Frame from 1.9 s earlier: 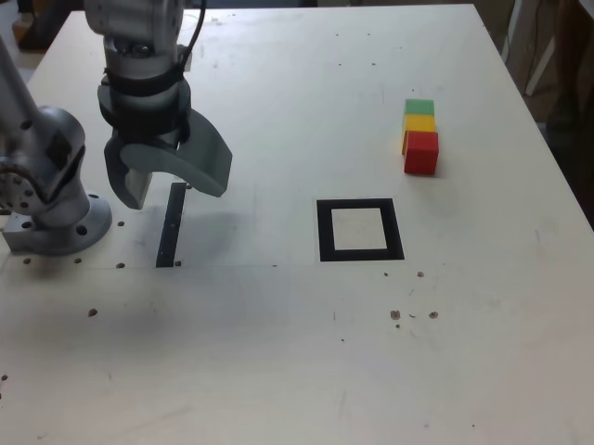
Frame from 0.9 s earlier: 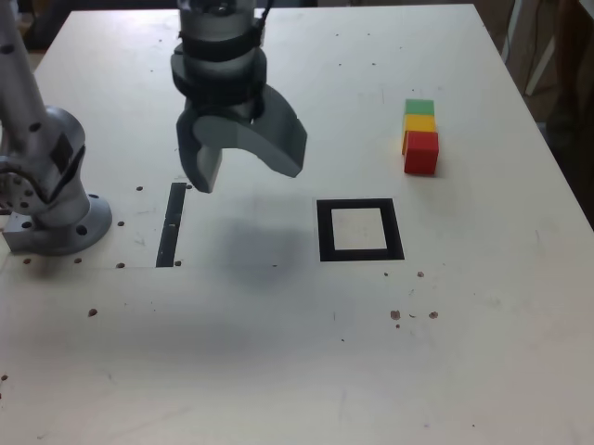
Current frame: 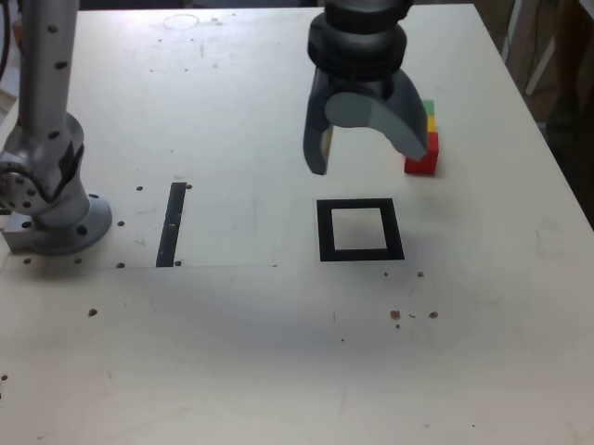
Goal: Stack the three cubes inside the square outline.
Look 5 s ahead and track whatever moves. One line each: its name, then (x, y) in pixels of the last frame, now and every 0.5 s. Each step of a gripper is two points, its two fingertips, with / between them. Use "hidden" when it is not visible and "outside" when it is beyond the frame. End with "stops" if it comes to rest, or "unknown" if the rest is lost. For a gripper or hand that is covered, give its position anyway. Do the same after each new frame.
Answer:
red cube: (421, 152) (421, 152) (421, 152) (421, 152) (421, 152) (413, 154) (394, 161) (373, 180) (358, 206) (354, 211) (357, 213)
gripper: (415, 175)/(329, 160) (443, 159)/(364, 148) (460, 171)/(387, 159) (457, 175)/(394, 164) (425, 177)/(394, 171) (419, 177)/(395, 172) (406, 180)/(381, 174) (380, 223)/(352, 218) (370, 238)/(342, 234) (365, 235)/(337, 231) (406, 242)/(340, 232)

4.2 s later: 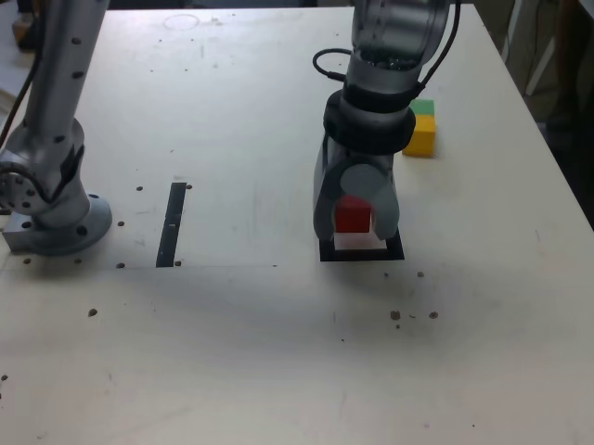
yellow cube: (419, 135) (419, 135) (419, 135) (419, 135) (419, 135) (419, 135) (419, 135) (415, 136) (409, 130) (390, 132) (363, 164)
gripper: (364, 236)/(337, 232) (366, 236)/(339, 233) (417, 242)/(338, 231) (405, 215)/(328, 203) (449, 165)/(375, 153) (449, 163)/(383, 150) (438, 169)/(395, 159) (420, 169)/(397, 164) (419, 168)/(397, 163) (391, 167)/(366, 160) (373, 209)/(344, 201)

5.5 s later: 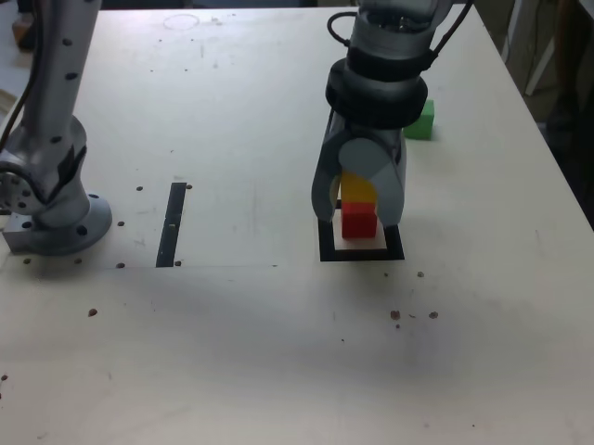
green cube: (419, 119) (419, 119) (419, 119) (419, 119) (419, 119) (419, 119) (419, 119) (415, 119) (402, 107) (387, 92) (367, 106)
gripper: (369, 220)/(341, 213) (371, 223)/(343, 217) (423, 238)/(340, 218) (416, 213)/(335, 195) (435, 136)/(360, 126) (447, 124)/(380, 114) (446, 137)/(397, 128) (418, 139)/(396, 135) (414, 138)/(393, 133) (402, 114)/(378, 109) (377, 128)/(350, 122)

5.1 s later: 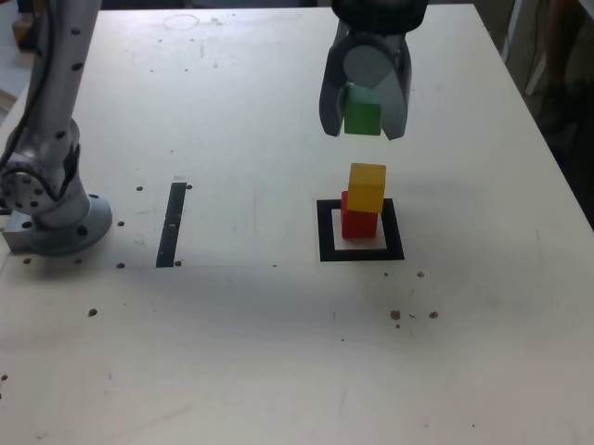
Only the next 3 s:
green cube: (363, 110) (366, 139) (367, 147) (369, 155) (370, 160) stops
gripper: (378, 136)/(350, 130) (379, 165)/(350, 158) (380, 179)/(352, 172) (431, 195)/(347, 172) (419, 173)/(334, 153) (339, 139)/(252, 125) (256, 203)/(176, 186)

